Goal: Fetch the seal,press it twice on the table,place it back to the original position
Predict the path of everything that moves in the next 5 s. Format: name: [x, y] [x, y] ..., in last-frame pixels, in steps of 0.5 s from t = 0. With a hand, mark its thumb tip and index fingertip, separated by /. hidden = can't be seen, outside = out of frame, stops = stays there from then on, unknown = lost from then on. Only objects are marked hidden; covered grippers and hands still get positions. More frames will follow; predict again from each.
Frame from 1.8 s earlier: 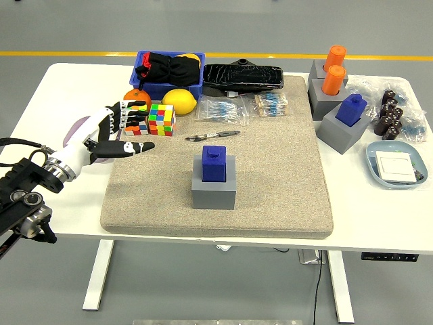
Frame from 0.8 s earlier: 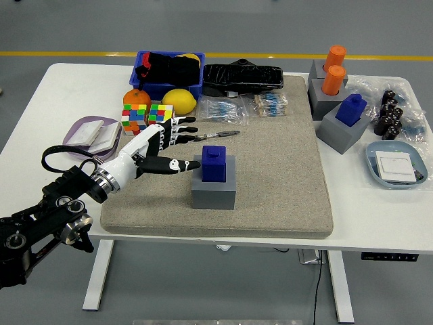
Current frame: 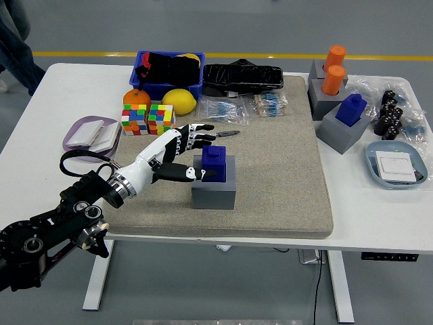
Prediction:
blue block seal: [214, 164] [214, 164] [214, 164] [214, 164] [214, 164] [214, 160] [211, 151] [179, 136] [153, 136] [147, 148] [146, 161]
white and black robot hand: [215, 173]/[213, 127] [219, 173]/[216, 130] [218, 173]/[216, 133] [219, 173]/[219, 137] [219, 170]/[219, 137] [219, 163]/[218, 133] [215, 152]/[214, 123] [184, 137]/[180, 109] [158, 136]/[151, 111] [152, 149]/[145, 125] [151, 161]/[143, 139]

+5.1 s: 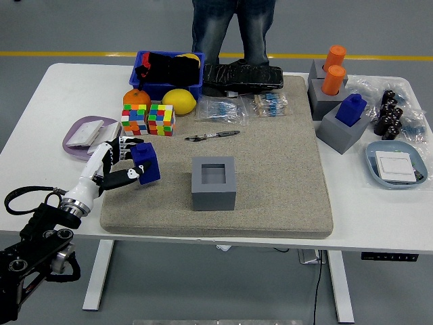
blue block seal: [145, 163] [140, 171] [140, 175] [141, 173] [146, 148] [179, 140] [214, 152] [220, 156] [214, 158] [215, 162] [216, 162]
white and black robot hand: [150, 163]/[143, 142] [145, 171]/[138, 149] [145, 176]/[138, 154] [146, 175]/[139, 153] [151, 150]/[143, 127] [182, 143]/[177, 117] [218, 156]/[214, 128] [223, 160]/[222, 132] [219, 162]/[217, 135] [219, 165]/[218, 139] [220, 165]/[219, 139]

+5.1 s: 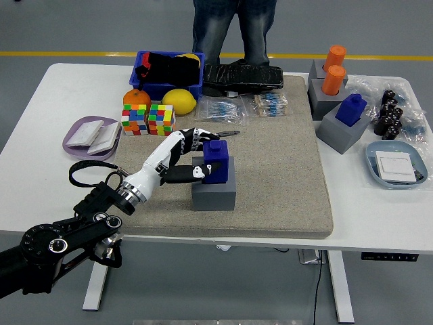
white and black robot hand: [221, 165]/[219, 138] [221, 165]/[219, 138] [221, 166]/[220, 139] [221, 169]/[220, 142] [224, 168]/[223, 142] [224, 167]/[224, 140] [223, 169]/[223, 142] [221, 169]/[221, 142] [220, 172]/[220, 145] [220, 177]/[217, 137] [219, 179]/[209, 121]

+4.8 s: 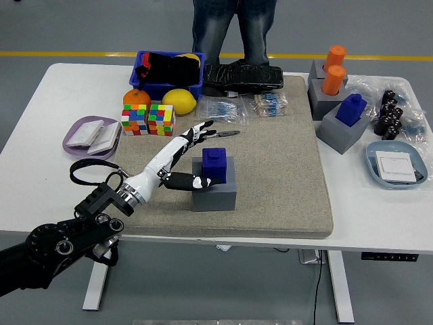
white and black robot hand: [221, 181]/[212, 122] [217, 176]/[204, 118] [177, 147]/[161, 104] [122, 128]/[100, 83] [74, 120]/[48, 82] [39, 104]/[16, 82] [25, 96]/[8, 80] [17, 92]/[5, 78] [14, 85]/[3, 72] [14, 84]/[3, 71] [14, 81]/[3, 69]

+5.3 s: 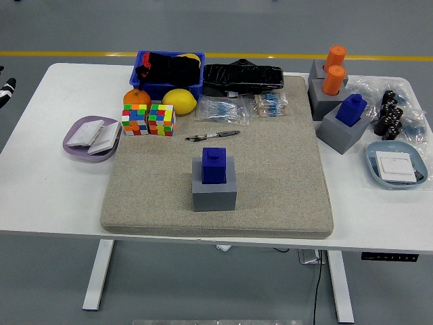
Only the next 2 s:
white and black robot hand: [14, 79]/[3, 68] [14, 81]/[5, 70] [14, 78]/[4, 67] [13, 79]/[3, 69] [20, 79]/[12, 68]

